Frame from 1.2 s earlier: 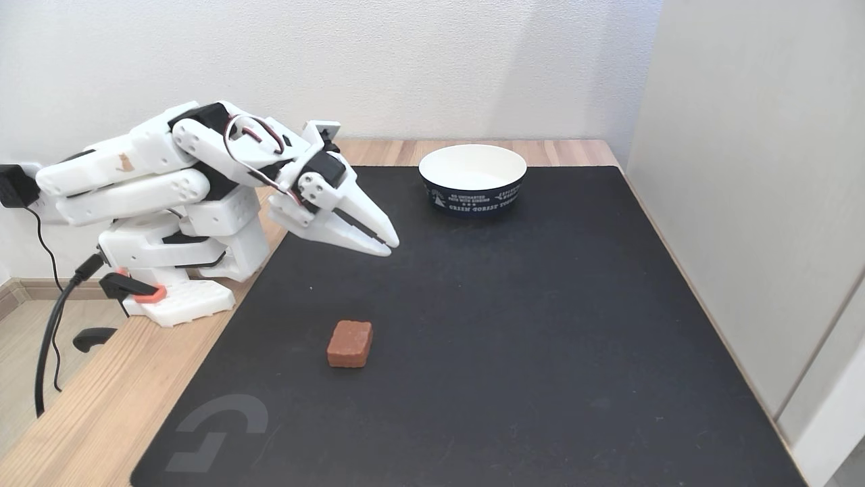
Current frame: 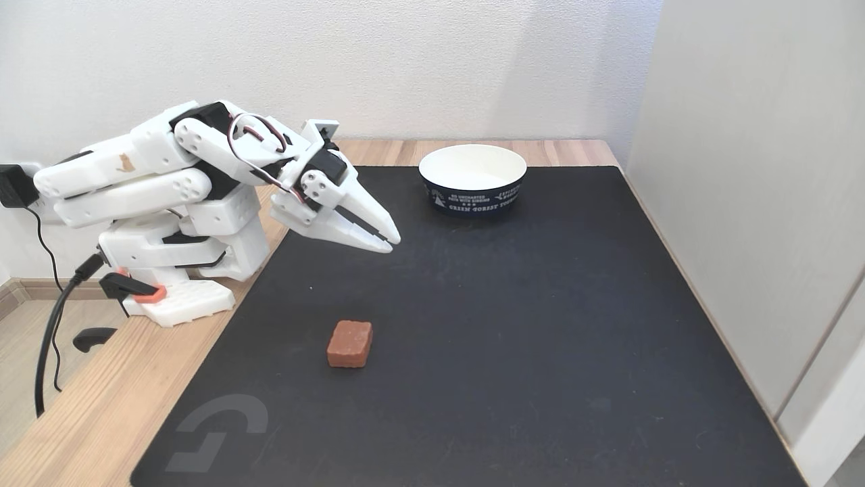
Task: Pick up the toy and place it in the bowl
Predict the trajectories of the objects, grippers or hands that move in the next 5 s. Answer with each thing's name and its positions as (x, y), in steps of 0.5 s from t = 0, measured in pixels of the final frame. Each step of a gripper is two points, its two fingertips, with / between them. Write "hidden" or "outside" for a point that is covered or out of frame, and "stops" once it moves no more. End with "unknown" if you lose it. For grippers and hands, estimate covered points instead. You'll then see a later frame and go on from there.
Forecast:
gripper: (392, 248)/(392, 248) (392, 249)/(392, 248) (393, 248)/(427, 206) (359, 195)/(405, 155) (300, 297)/(372, 302) (331, 317)/(400, 324) (326, 287)/(397, 288) (309, 305)/(375, 308) (305, 332)/(370, 337) (308, 347)/(372, 353) (307, 356)/(361, 365)

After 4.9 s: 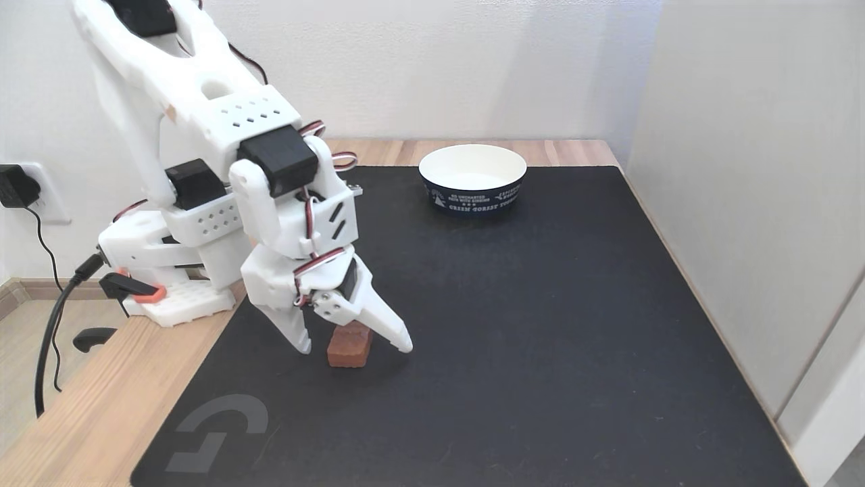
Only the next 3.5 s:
brown toy block: (350, 344) (362, 330) (398, 278) (482, 142) (483, 153) (495, 179) stops
gripper: (307, 355)/(370, 365) (312, 359)/(320, 360) (399, 270)/(406, 268) (484, 139)/(488, 135) (472, 166)/(476, 163) (484, 144)/(495, 134) (433, 187)/(433, 187) (391, 247)/(392, 247)

